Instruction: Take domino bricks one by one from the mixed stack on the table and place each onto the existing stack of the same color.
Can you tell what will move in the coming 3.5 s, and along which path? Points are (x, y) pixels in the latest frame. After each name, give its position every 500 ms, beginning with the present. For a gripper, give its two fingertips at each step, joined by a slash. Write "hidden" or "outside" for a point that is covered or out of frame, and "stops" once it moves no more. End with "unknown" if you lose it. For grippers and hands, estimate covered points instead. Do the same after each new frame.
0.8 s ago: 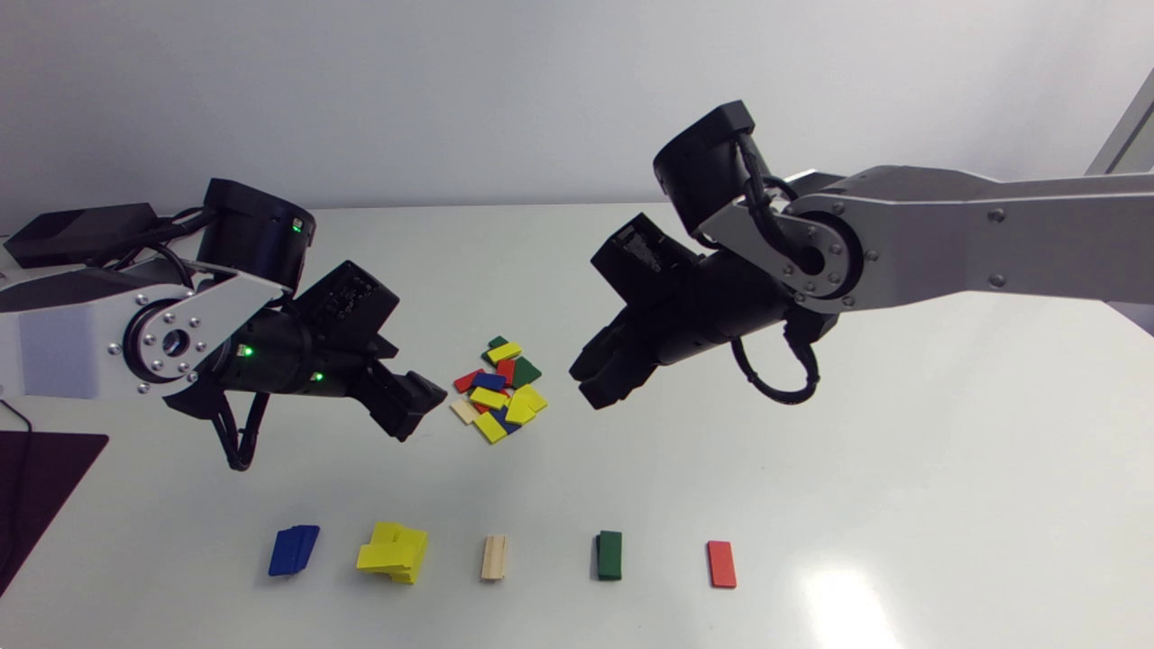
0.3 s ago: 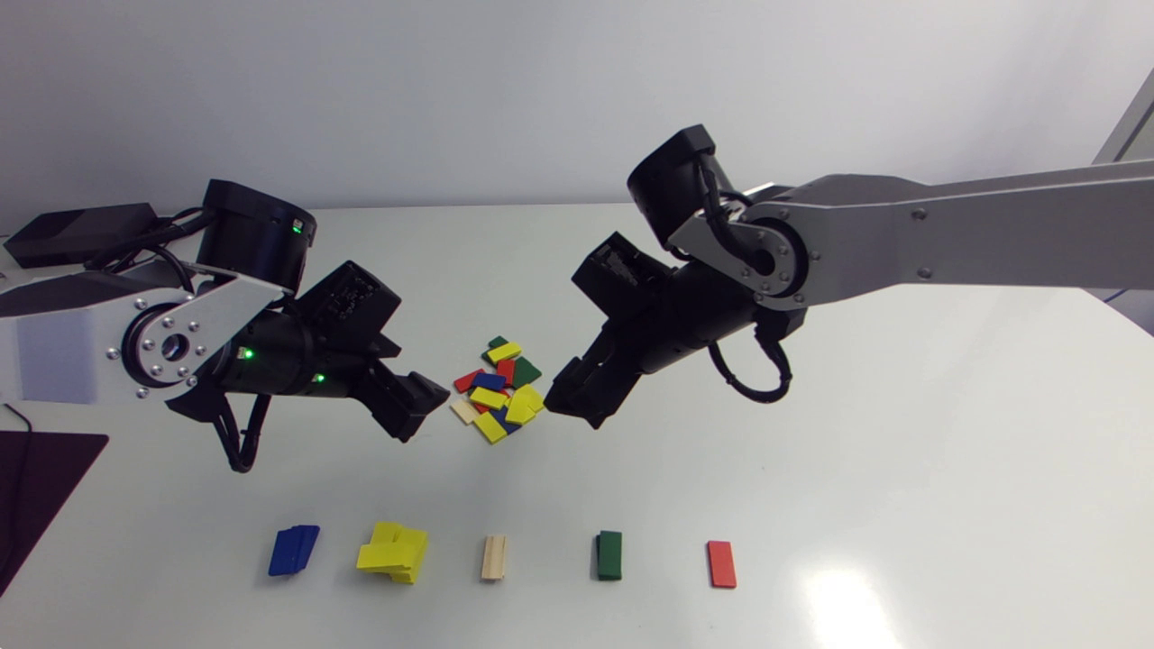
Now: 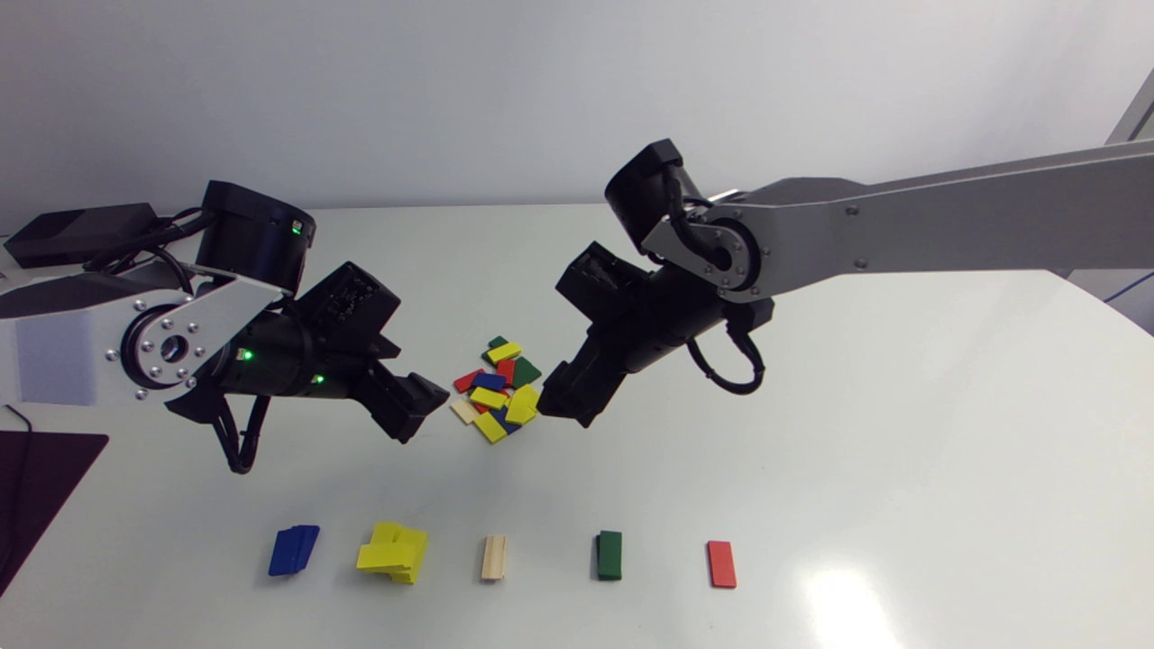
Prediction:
robot's left gripper: (398, 358)/(449, 408) (381, 359)/(433, 407) (379, 357)/(432, 405) (375, 355)/(428, 402) stops
robot's right gripper: (536, 419)/(576, 369) (529, 425)/(558, 377) (526, 421)/(552, 376) (520, 421)/(545, 372) (520, 436)/(543, 384) (515, 433)/(539, 383) (509, 434)/(530, 388) (514, 427)/(525, 402)

